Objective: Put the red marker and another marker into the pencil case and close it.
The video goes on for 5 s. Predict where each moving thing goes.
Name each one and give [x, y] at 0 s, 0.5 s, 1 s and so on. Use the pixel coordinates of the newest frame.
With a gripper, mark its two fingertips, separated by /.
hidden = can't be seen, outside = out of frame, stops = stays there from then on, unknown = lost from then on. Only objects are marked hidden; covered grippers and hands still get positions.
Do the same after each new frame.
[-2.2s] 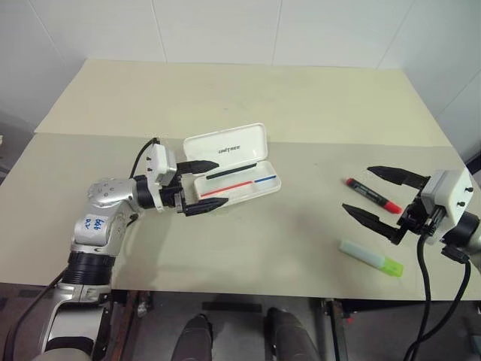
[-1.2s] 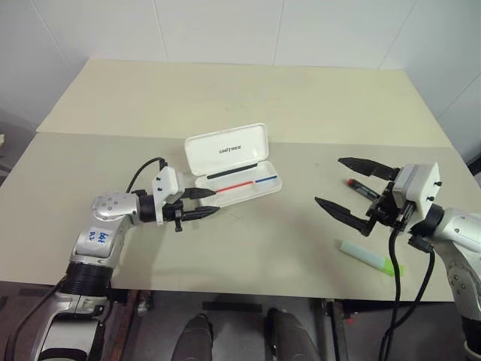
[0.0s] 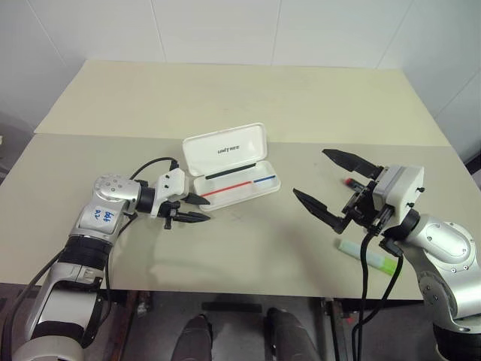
white pencil case: [232, 165] [231, 165] [237, 168] [250, 184] [260, 204] stops
left gripper: [210, 203]/[210, 218] [214, 205]/[214, 214] [217, 206]/[218, 211] [220, 218]/[220, 223] [224, 234]/[223, 238] [228, 234]/[228, 239] [236, 219]/[236, 234] [235, 195]/[235, 221] [236, 164]/[237, 200] [229, 145]/[229, 187] [221, 141]/[218, 183]
right gripper: [322, 150]/[293, 189] [323, 143]/[292, 182] [323, 137]/[291, 177] [322, 137]/[292, 177] [322, 143]/[293, 183] [326, 146]/[297, 186] [326, 149]/[298, 189] [358, 167]/[334, 204] [382, 178]/[361, 208] [379, 183]/[362, 207] [375, 193]/[365, 205]

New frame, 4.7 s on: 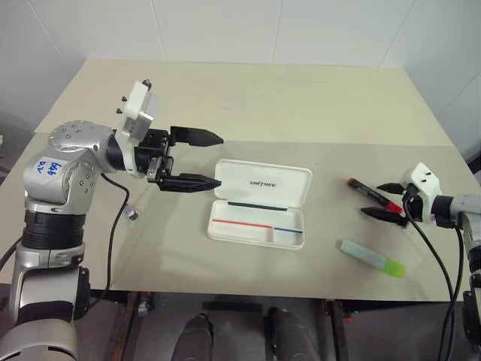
red and black marker: [373, 196] [372, 199] [365, 171] [297, 210] [267, 214] [257, 210] stops
green highlighter: [371, 257] [371, 257] [371, 257] [371, 257] [371, 257] [371, 257] [371, 257] [371, 257] [371, 257] [367, 251] [361, 233]
left gripper: [223, 141]/[222, 183] [219, 141]/[216, 183] [220, 146]/[216, 190] [202, 170]/[201, 208] [197, 173]/[199, 210] [196, 173]/[200, 209] [205, 173]/[208, 212] [219, 178]/[219, 218] [230, 183]/[227, 225] [230, 182]/[225, 225] [225, 180]/[219, 223]
right gripper: [377, 187]/[361, 209] [374, 196]/[368, 203] [368, 169]/[363, 178] [303, 207]/[299, 219] [271, 210]/[268, 221] [254, 197]/[253, 221] [277, 187]/[273, 219] [333, 203]/[321, 232] [367, 234]/[353, 262] [366, 238]/[354, 258] [356, 223]/[346, 236]

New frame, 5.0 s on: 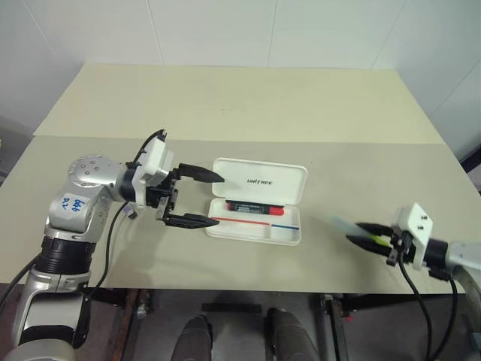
green highlighter: [361, 233] [283, 208] [243, 224] [241, 225] [242, 228] stops
small purple and white eraser: [130, 212] hidden [130, 212] [130, 212] [130, 212] hidden [130, 212] [130, 212] [130, 212] [131, 211] [144, 156]
left gripper: [225, 180]/[219, 223] [187, 183]/[186, 222] [177, 183]/[178, 221] [179, 185]/[181, 222] [180, 184]/[182, 222] [175, 184]/[184, 219] [132, 174]/[165, 190] [102, 199]/[139, 199] [105, 206]/[144, 203] [121, 205]/[142, 203] [137, 153]/[150, 150]
right gripper: [356, 223]/[346, 236] [277, 199]/[271, 215] [238, 217]/[233, 232] [236, 217]/[232, 232] [226, 207]/[227, 240] [232, 191]/[228, 229] [269, 179]/[266, 220] [289, 165]/[285, 205] [300, 159]/[294, 199] [303, 155]/[294, 197] [308, 158]/[298, 197]

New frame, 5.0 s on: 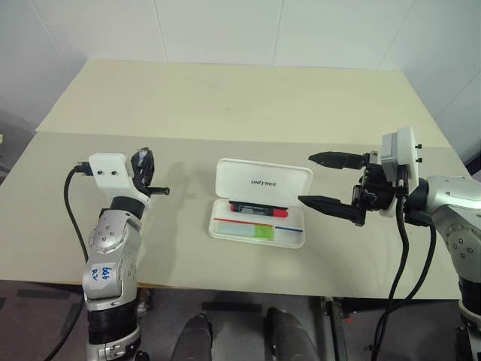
small purple and white eraser: [144, 156] [213, 164] [255, 216] [286, 226] [289, 232] [293, 232] [290, 235] stops
left gripper: [137, 153]/[150, 150] [214, 157]/[223, 164] [260, 210]/[262, 222] [292, 222]/[293, 232] [295, 229]/[295, 238] [299, 228]/[300, 238] [302, 222]/[299, 244] [273, 194]/[267, 218] [209, 166]/[209, 174] [203, 156]/[205, 159] [216, 160]/[218, 164]
right gripper: [308, 158]/[298, 197] [342, 161]/[326, 201] [361, 176]/[338, 215] [359, 175]/[334, 214] [354, 171]/[328, 210] [350, 171]/[324, 209] [348, 167]/[322, 205] [344, 170]/[320, 208] [337, 180]/[320, 220] [330, 180]/[315, 221] [326, 178]/[311, 218]

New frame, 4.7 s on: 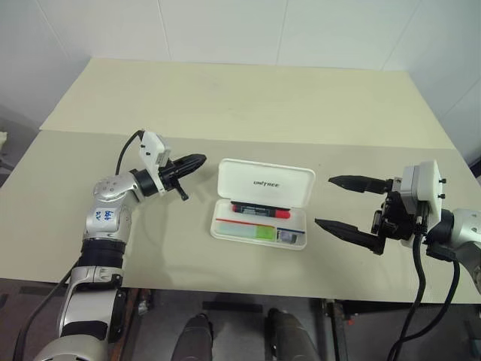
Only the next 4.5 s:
white pencil case: [264, 203] [266, 207] [268, 211] [267, 217] [266, 225] stops
left gripper: [204, 155]/[206, 159] [224, 163]/[225, 168] [244, 172]/[245, 176] [247, 184]/[247, 188] [249, 210]/[248, 214] [253, 217]/[252, 220] [257, 223]/[257, 227] [260, 229]/[259, 233] [230, 203]/[230, 206] [201, 182]/[202, 187]
right gripper: [328, 180]/[314, 220] [325, 177]/[310, 217] [322, 174]/[305, 214] [321, 172]/[304, 212] [322, 170]/[304, 209] [327, 178]/[309, 218] [331, 187]/[314, 226] [334, 193]/[318, 233] [337, 187]/[320, 223] [343, 177]/[325, 210]

